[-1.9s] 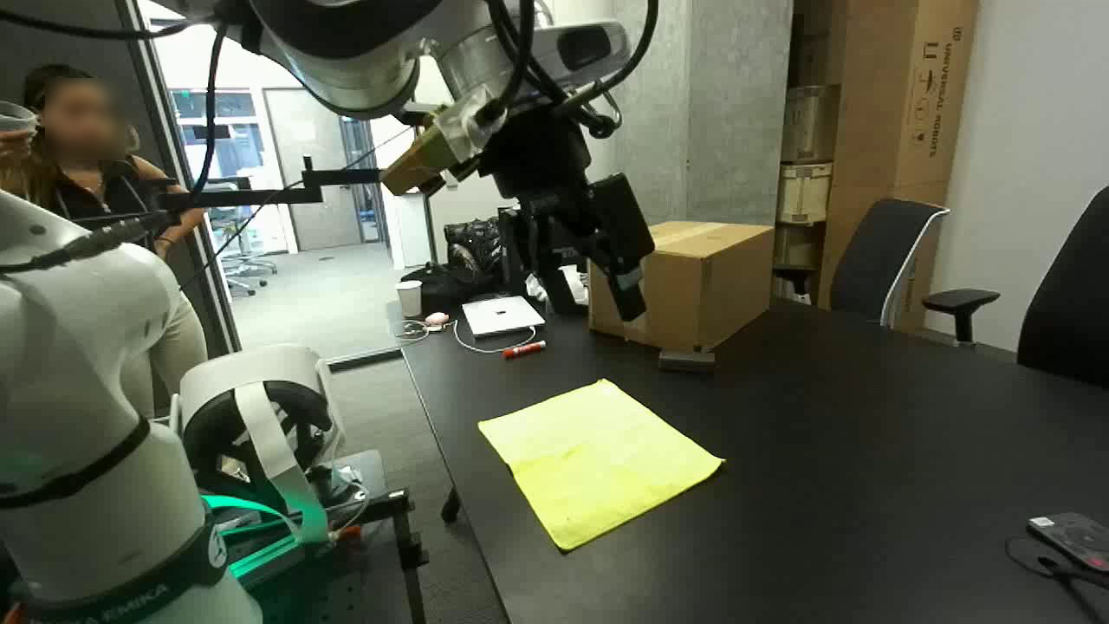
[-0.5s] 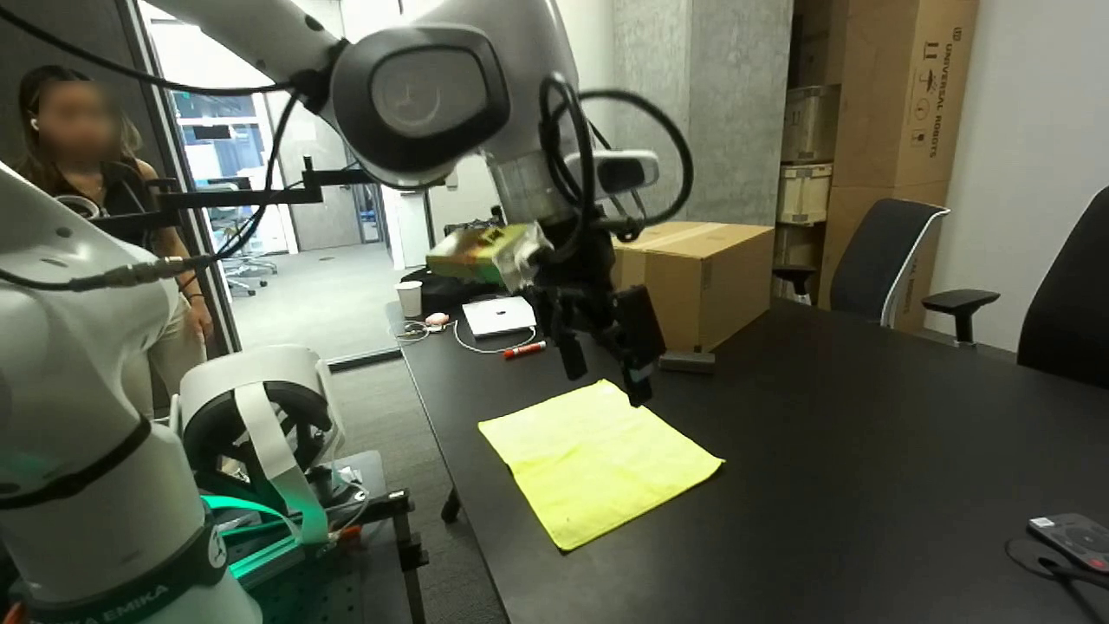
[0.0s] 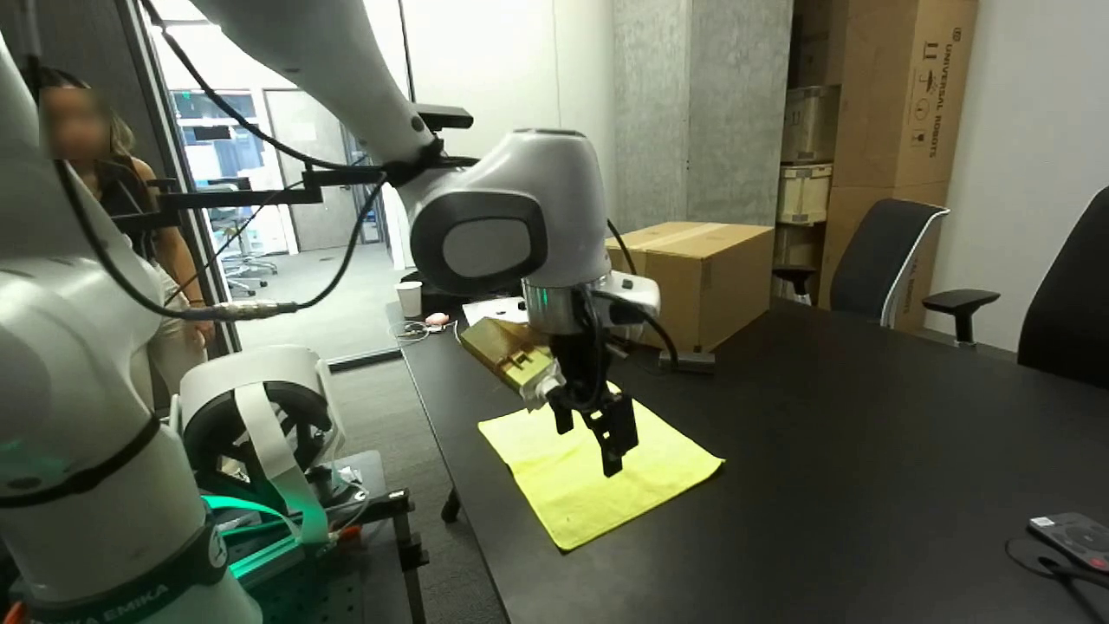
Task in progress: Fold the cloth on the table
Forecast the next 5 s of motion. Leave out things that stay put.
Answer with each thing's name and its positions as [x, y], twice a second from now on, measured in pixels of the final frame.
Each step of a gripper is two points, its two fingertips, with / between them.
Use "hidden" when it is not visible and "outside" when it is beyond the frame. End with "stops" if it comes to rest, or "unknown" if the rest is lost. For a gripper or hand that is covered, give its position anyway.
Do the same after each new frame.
gripper: [614, 471]/[568, 434] [602, 483]/[563, 445] [603, 526]/[568, 482] [591, 549]/[561, 500] [589, 554]/[564, 501] [589, 555]/[564, 501] [589, 544]/[563, 496] [582, 539]/[560, 501] [572, 531]/[559, 510] [572, 513]/[570, 511] [584, 475]/[582, 474]

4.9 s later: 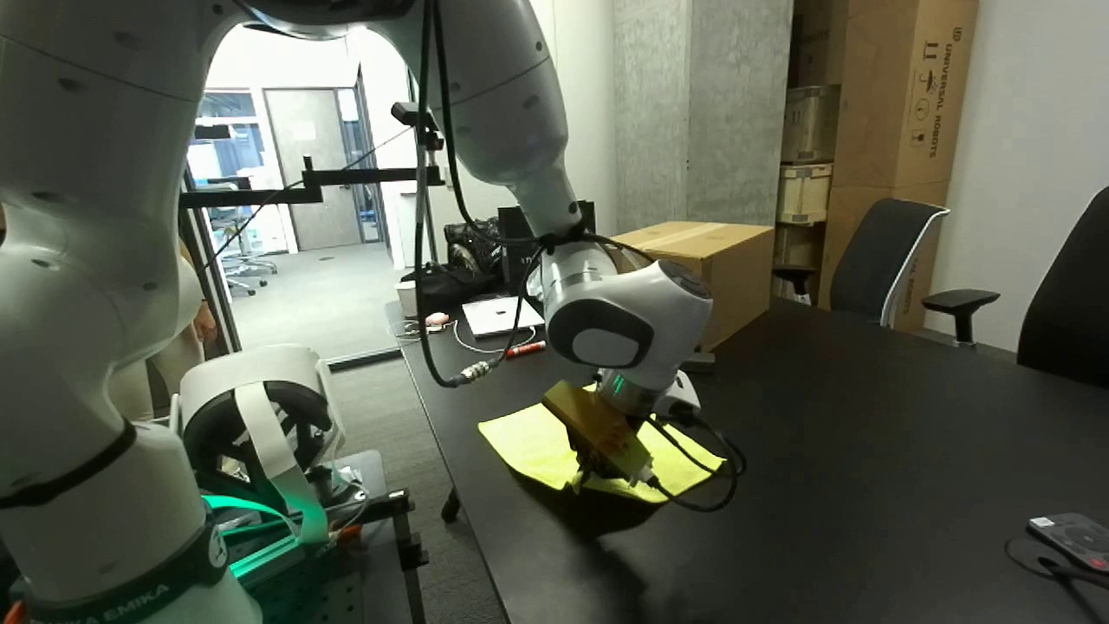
yellow cloth: [600, 445] [607, 441] [616, 437] [624, 435] [631, 434] stops
gripper: [583, 483]/[581, 481] [601, 436]/[599, 435] [633, 439]/[631, 438] [661, 409]/[659, 408] [688, 430]/[680, 426] [729, 419]/[694, 404] [690, 410]/[643, 392] [617, 422]/[571, 405] [579, 426]/[536, 410] [573, 449]/[530, 433] [583, 460]/[540, 444]

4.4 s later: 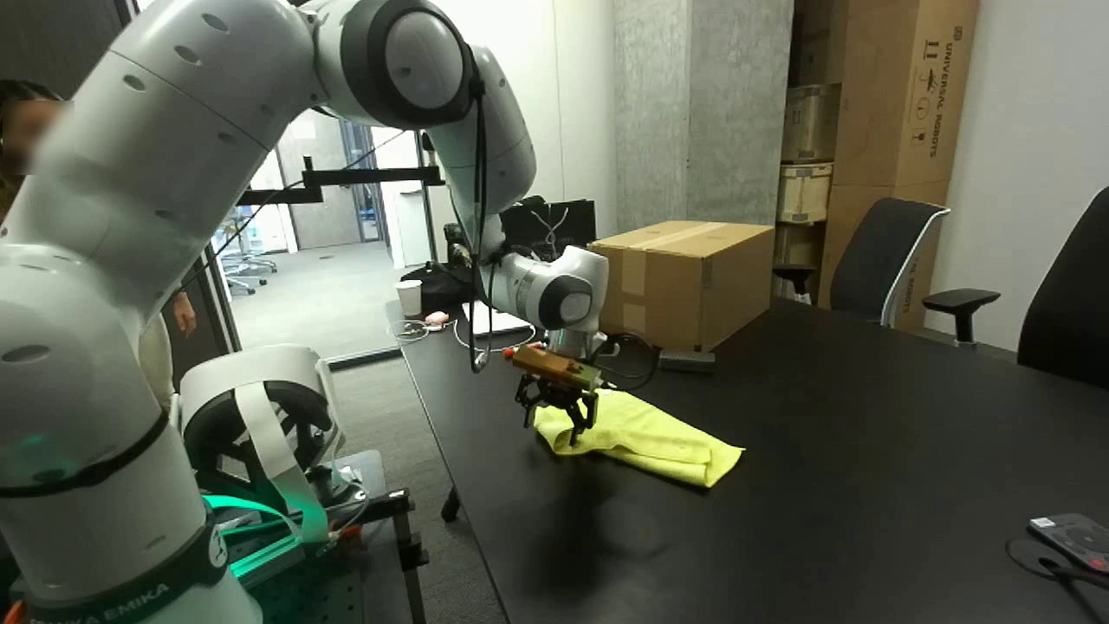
gripper: [572, 444]/[529, 428] [581, 459]/[538, 442] [586, 460]/[542, 444] [576, 449]/[533, 435] [575, 445]/[533, 433] [583, 447]/[540, 436] [581, 449]/[553, 442] [574, 442]/[571, 441] [589, 411]/[586, 411] [598, 379]/[596, 379] [608, 373]/[606, 374]

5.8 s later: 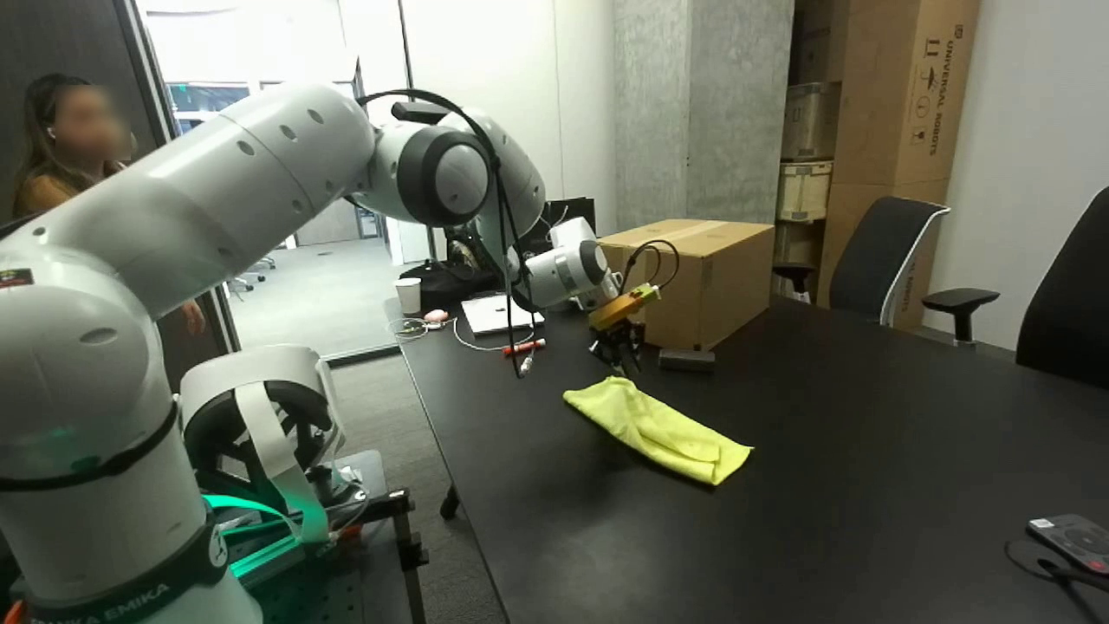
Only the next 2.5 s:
gripper: [638, 371]/[629, 377] [709, 367]/[675, 383] [762, 397]/[705, 410] [745, 380]/[680, 384] [711, 332]/[642, 335] [688, 274]/[610, 286]

